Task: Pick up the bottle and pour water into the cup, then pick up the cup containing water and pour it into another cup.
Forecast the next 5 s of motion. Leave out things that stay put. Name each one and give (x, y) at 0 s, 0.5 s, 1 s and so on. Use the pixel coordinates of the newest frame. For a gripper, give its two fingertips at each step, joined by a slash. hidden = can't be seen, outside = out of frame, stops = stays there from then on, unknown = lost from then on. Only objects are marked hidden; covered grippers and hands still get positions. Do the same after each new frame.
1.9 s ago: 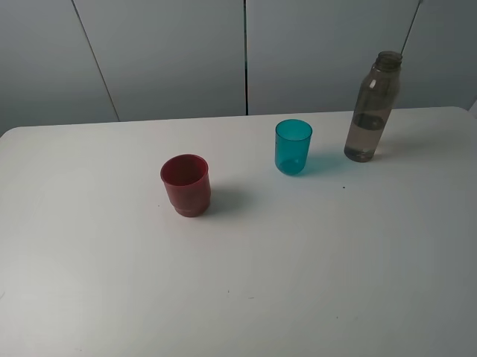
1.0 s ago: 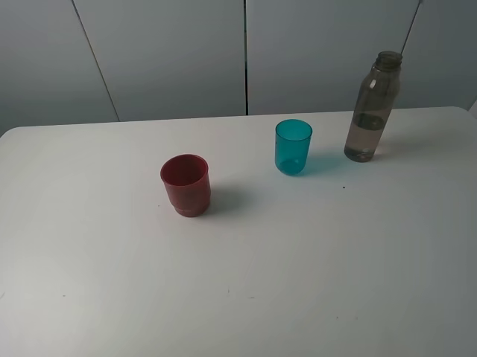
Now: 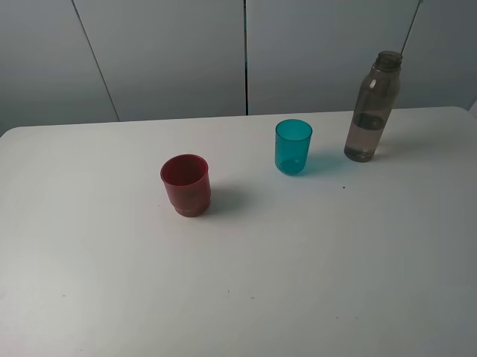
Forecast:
black robot gripper: outside outside (379, 129)/(396, 109) (366, 142)/(392, 128) (352, 151)/(389, 142) (348, 141)/(388, 134) (344, 132)/(387, 125) (341, 126)/(385, 120) (338, 123)/(384, 118) (336, 120)/(383, 115) (334, 120)/(382, 115)

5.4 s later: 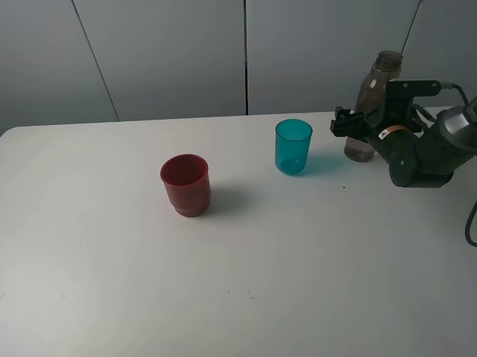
smoky transparent bottle: (373, 108) (368, 107) (365, 97) (359, 80) (354, 84) (350, 89) (353, 90) (357, 91) stops
black robot gripper: (333, 120)/(381, 115) (340, 119)/(377, 114) (339, 113)/(375, 105) (339, 104)/(370, 86) (342, 110)/(364, 81) (345, 116)/(358, 75) (350, 116)/(357, 73) (354, 116)/(356, 71) (357, 115)/(355, 71) (359, 115)/(355, 71) (361, 115)/(355, 72)

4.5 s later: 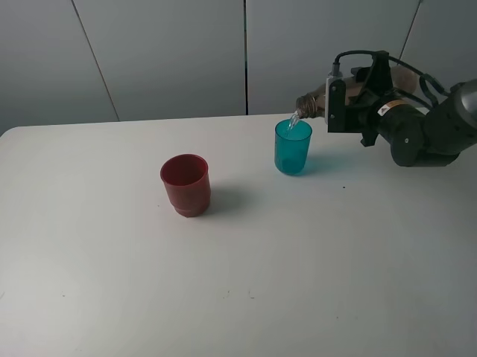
smoky transparent bottle: (359, 92) (360, 92) (361, 92) (361, 90) (360, 88) (356, 84) (354, 77) (354, 74) (349, 79) (360, 75) (371, 72)
black robot gripper: (359, 115)/(355, 71) (361, 115)/(355, 72) (362, 114)/(355, 72) (364, 113)/(355, 70) (364, 111)/(352, 69) (363, 107)/(346, 64) (361, 102)/(341, 59) (362, 99)/(340, 55) (350, 103)/(347, 57) (347, 98)/(362, 70) (343, 92)/(378, 83)

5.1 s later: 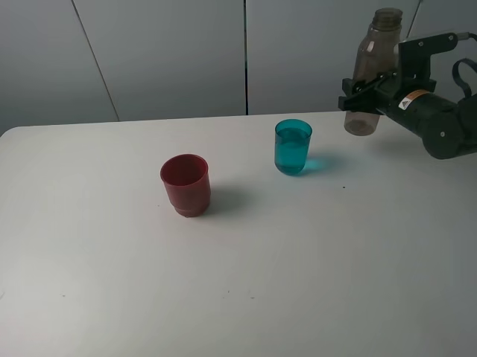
smoky transparent bottle: (373, 73) (385, 91) (379, 100) (380, 103) stops
black robot gripper: (343, 92)/(381, 86) (355, 108)/(393, 103) (350, 115)/(388, 111) (349, 119)/(389, 114) (347, 125)/(393, 121) (351, 146)/(398, 136) (348, 171)/(395, 153) (323, 181)/(367, 157) (298, 176)/(339, 153) (286, 178)/(326, 157) (282, 171)/(322, 152)

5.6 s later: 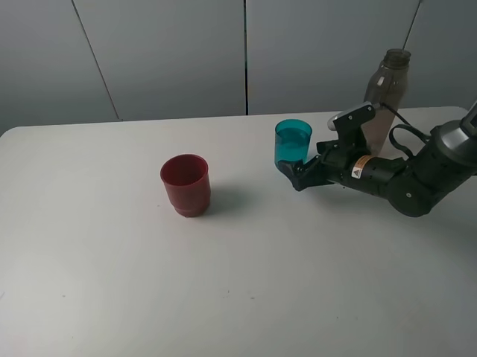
teal transparent cup: (293, 147) (293, 147) (293, 147) (293, 147) (293, 147) (293, 147) (293, 147) (293, 147) (293, 147) (294, 144) (285, 137)
black robot gripper: (278, 164)/(317, 146) (276, 159)/(315, 139) (274, 153)/(313, 133) (274, 152)/(312, 132) (273, 152)/(312, 132) (271, 152)/(310, 133) (269, 151)/(309, 134) (267, 150)/(307, 134) (266, 148)/(307, 133) (269, 147)/(306, 133) (260, 141)/(298, 126)

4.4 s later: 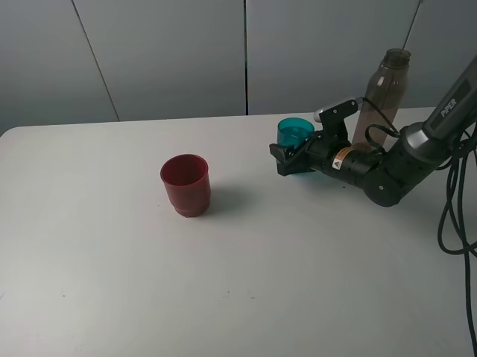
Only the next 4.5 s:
teal transparent cup: (295, 145) (287, 138) (278, 130) (244, 124) (223, 109) (213, 113) (206, 119) (205, 115) (202, 108) (198, 99)
black robot gripper: (270, 147)/(307, 134) (261, 142)/(299, 127) (252, 137)/(291, 121) (221, 133)/(259, 115) (200, 123)/(236, 100) (194, 131)/(226, 99) (200, 140)/(217, 96) (206, 138)/(206, 90) (208, 130)/(195, 79) (210, 121)/(187, 68)

